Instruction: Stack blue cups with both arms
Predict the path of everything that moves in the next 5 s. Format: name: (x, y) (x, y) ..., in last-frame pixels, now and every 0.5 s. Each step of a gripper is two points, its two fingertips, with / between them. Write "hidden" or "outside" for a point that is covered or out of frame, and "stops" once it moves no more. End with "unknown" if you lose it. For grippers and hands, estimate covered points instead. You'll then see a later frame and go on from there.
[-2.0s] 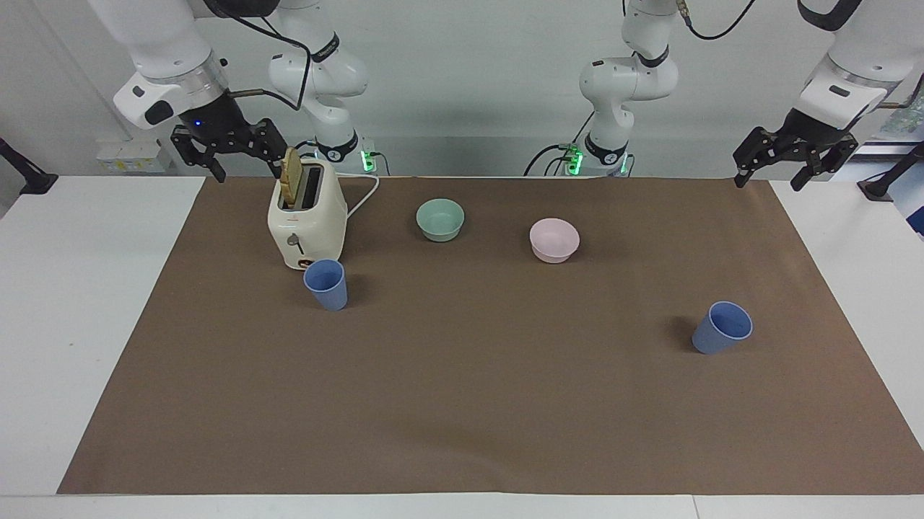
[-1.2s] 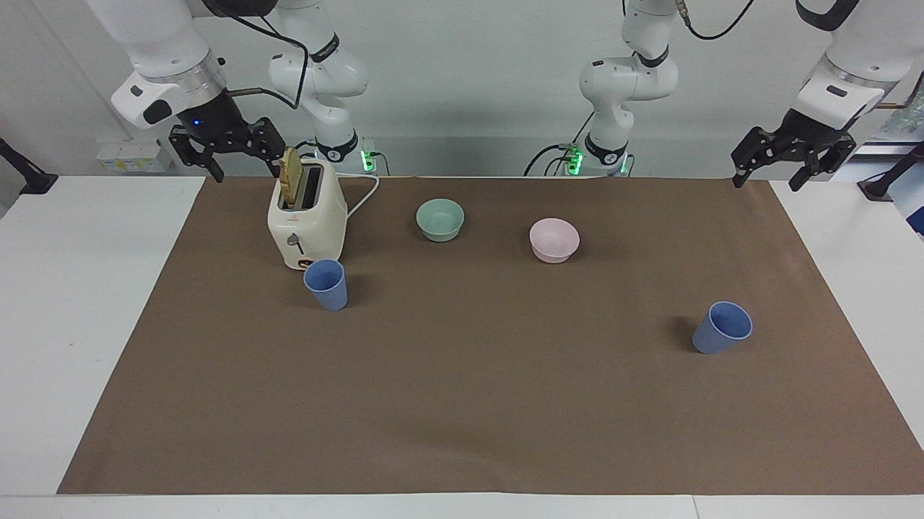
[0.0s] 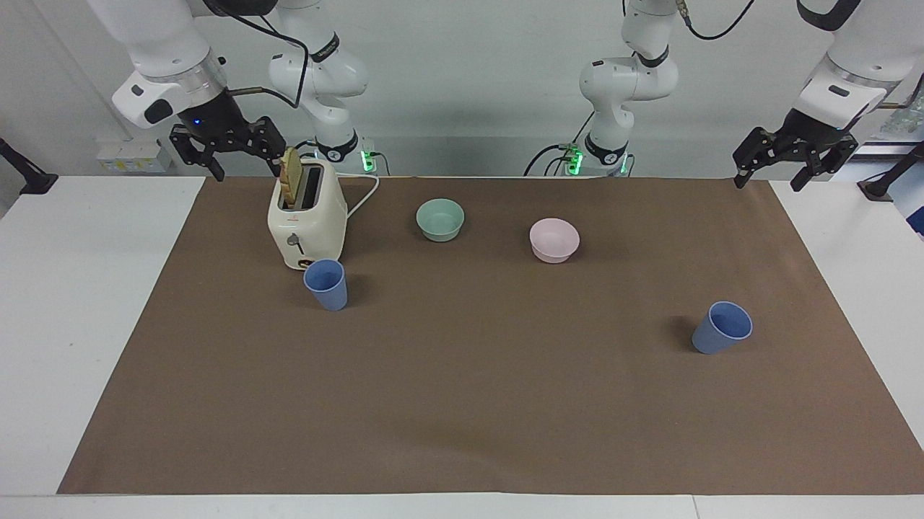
blue cup: (722, 327) (722, 327) (722, 327) (722, 327) (722, 327) (722, 327) (722, 327) (703, 323) (620, 303) (536, 292) (517, 288)
robot's left gripper: (742, 185)/(794, 187) (743, 185)/(796, 188) (744, 186)/(797, 189) (749, 211)/(802, 213) (754, 272)/(803, 273) (741, 314)/(785, 316) (735, 328)/(749, 329) (737, 323)/(738, 324) (639, 308)/(640, 308) (536, 289)/(538, 289) (524, 288)/(542, 290)

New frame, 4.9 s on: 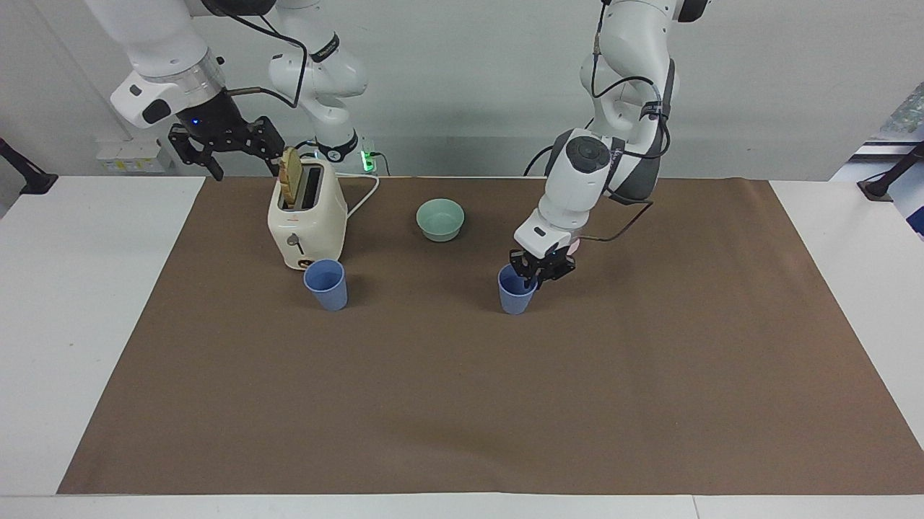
blue cup: (326, 284) (326, 284) (326, 284) (326, 284) (326, 284) (327, 284) (330, 284) (332, 283) (329, 275) (349, 265) (436, 249)
robot's left gripper: (527, 288)/(536, 289) (535, 280)/(576, 282) (650, 247)/(694, 249) (726, 211)/(777, 211) (734, 200)/(786, 200) stops
robot's right gripper: (223, 177)/(275, 173) (223, 185)/(275, 181) (233, 193)/(283, 189) (257, 255)/(303, 251) (285, 279)/(327, 275) (288, 278)/(328, 274) (306, 278)/(318, 277) (313, 278)/(315, 278) (308, 271)/(310, 271) (310, 258)/(311, 258) (406, 227)/(408, 227)

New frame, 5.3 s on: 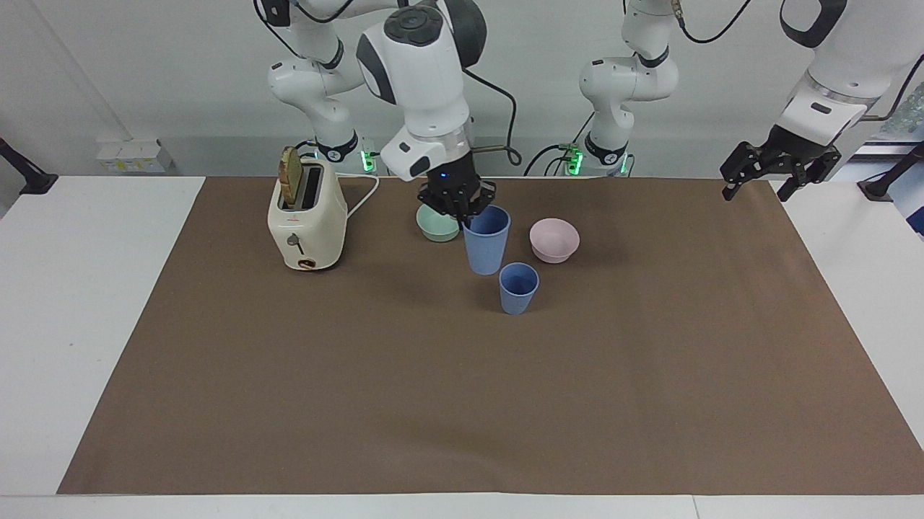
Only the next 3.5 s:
blue cup: (487, 239) (521, 252) (527, 265) (523, 275) (518, 283) stops
robot's right gripper: (464, 228)/(466, 228) (500, 242)/(502, 242) (508, 256)/(510, 256) (503, 258)/(511, 259) (453, 257)/(495, 259) (321, 236)/(372, 235) (228, 201)/(282, 201) (221, 218)/(274, 216)

